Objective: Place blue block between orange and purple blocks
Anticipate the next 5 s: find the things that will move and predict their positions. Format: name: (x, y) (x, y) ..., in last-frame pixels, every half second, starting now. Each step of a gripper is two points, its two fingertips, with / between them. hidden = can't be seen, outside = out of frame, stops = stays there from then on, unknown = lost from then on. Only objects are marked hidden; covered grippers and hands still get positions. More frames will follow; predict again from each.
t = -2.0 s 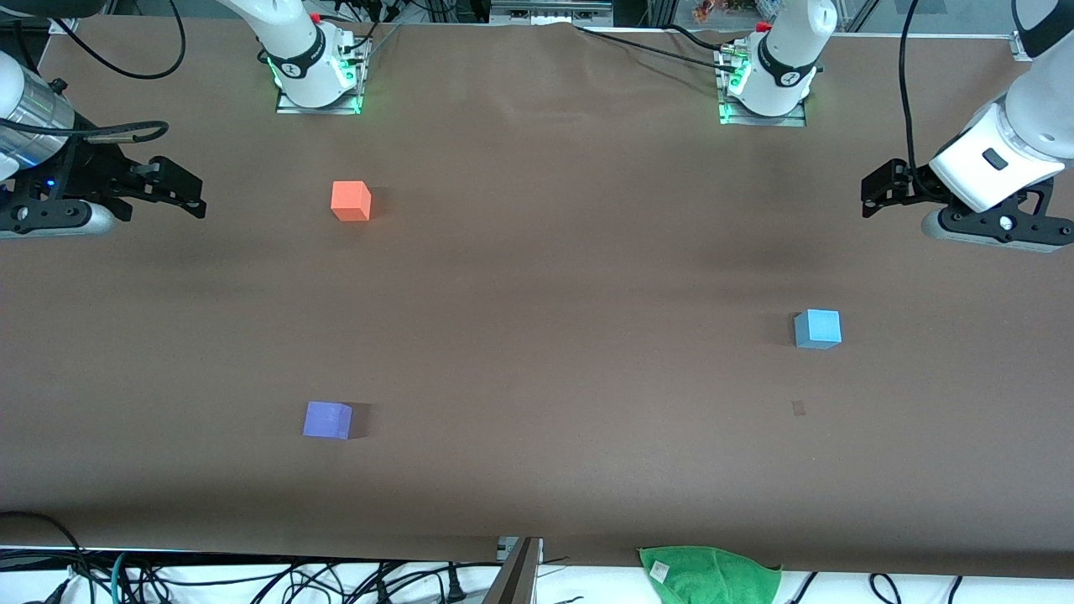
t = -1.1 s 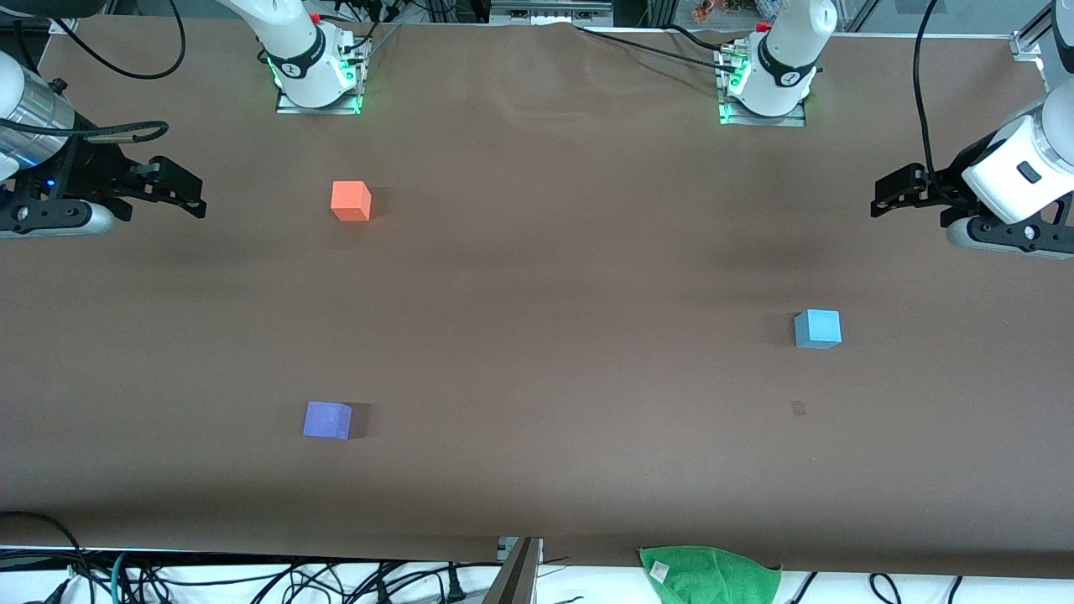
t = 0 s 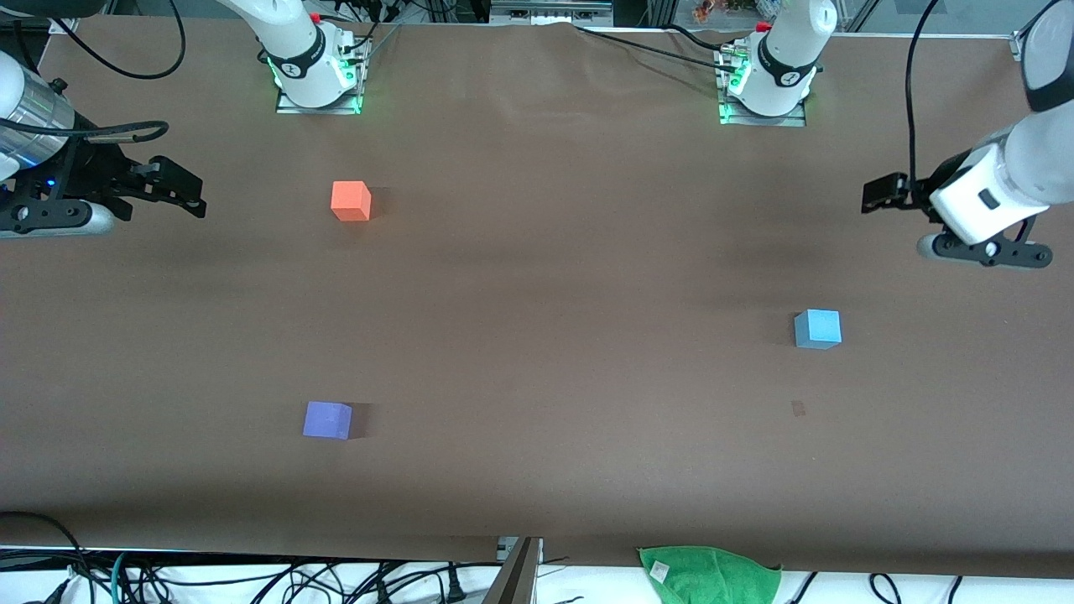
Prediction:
light blue block: (817, 329) (817, 329) (817, 329) (817, 329) (817, 329) (817, 329) (816, 329) (788, 318) (723, 307) hidden hidden
robot's left gripper: (865, 208)/(927, 216) (825, 285)/(880, 292) (797, 316)/(846, 324) (794, 313)/(841, 318) (801, 324)/(847, 326) (794, 330)/(839, 333) (797, 333)/(825, 335) (784, 327)/(813, 330) (683, 303)/(713, 306) (577, 278)/(605, 280) (557, 288)/(592, 289)
robot's right gripper: (133, 214)/(200, 211) (133, 214)/(200, 211) (133, 214)/(200, 211) (133, 214)/(200, 211) (133, 214)/(200, 211) (133, 214)/(200, 211) (133, 214)/(200, 211) (133, 214)/(200, 211) (118, 223)/(185, 220) (89, 233)/(153, 234) (112, 245)/(175, 245)

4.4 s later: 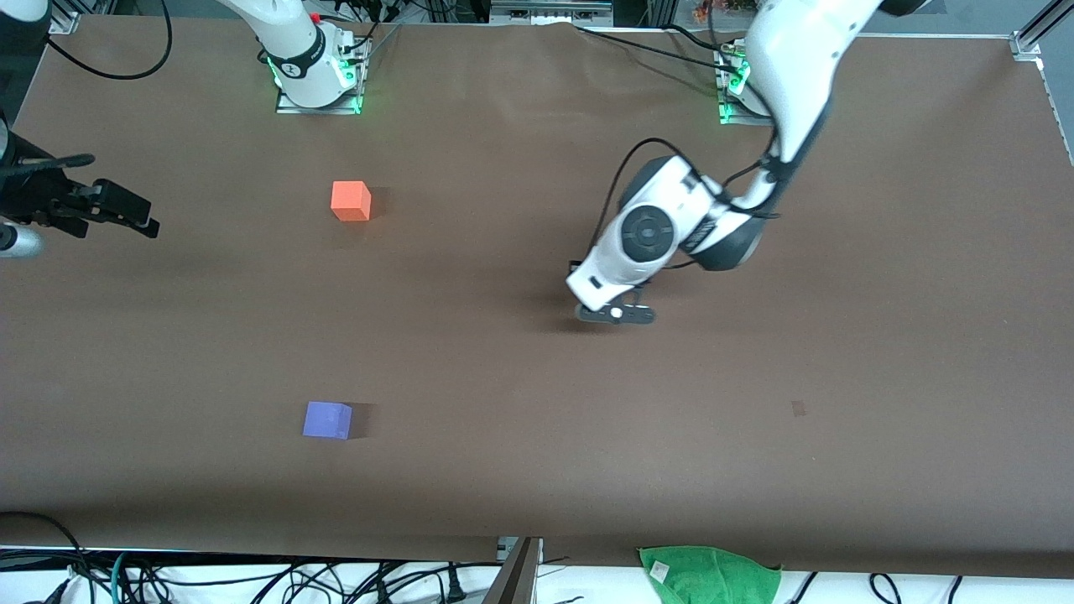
light blue block: hidden hidden (576, 289) (576, 289) (576, 289) (576, 289) (576, 289) (575, 289) (550, 300) (440, 332) (359, 303)
robot's left gripper: (588, 279)/(616, 281) (560, 287)/(590, 288) (554, 280)/(599, 282) (627, 235)/(682, 236) (760, 226)/(821, 230) (837, 225)/(900, 230) (842, 225)/(908, 231) (879, 237)/(948, 238) (873, 220)/(942, 221) stops
robot's right gripper: (90, 230)/(154, 231) (104, 243)/(167, 243) (191, 264)/(251, 258) (282, 284)/(339, 284) (438, 309)/(487, 315) (535, 303)/(580, 312) (560, 288)/(604, 294) (552, 290)/(592, 295) (547, 304)/(573, 306) (426, 331)/(455, 331) (331, 307)/(358, 306)

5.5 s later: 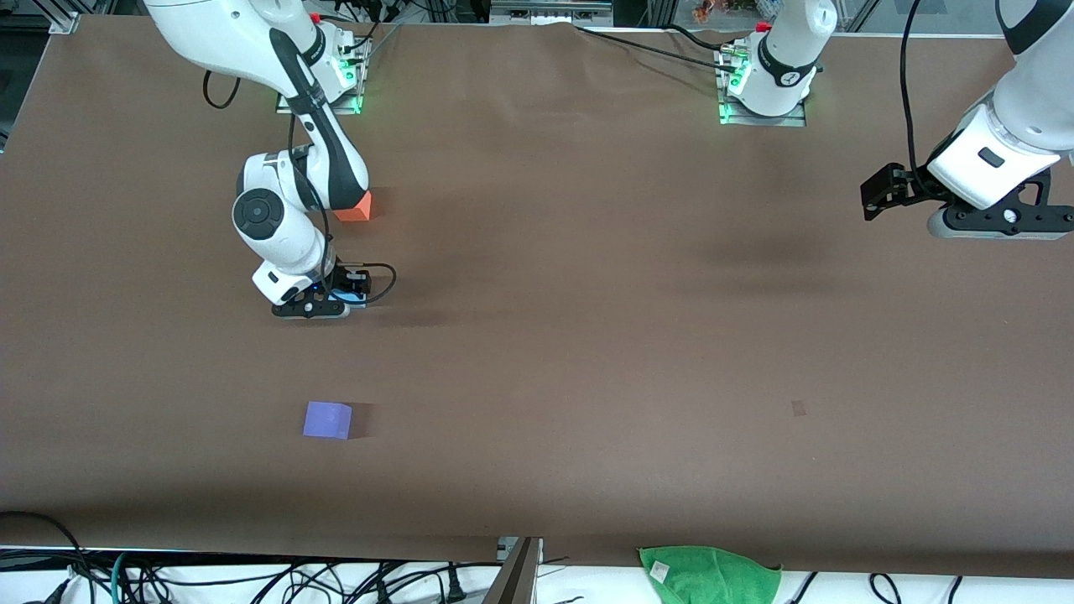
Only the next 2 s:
robot's right gripper: (332, 296)/(358, 295) (317, 307)/(361, 309) (266, 277)/(319, 279) (203, 206)/(262, 207) (153, 205)/(216, 204)

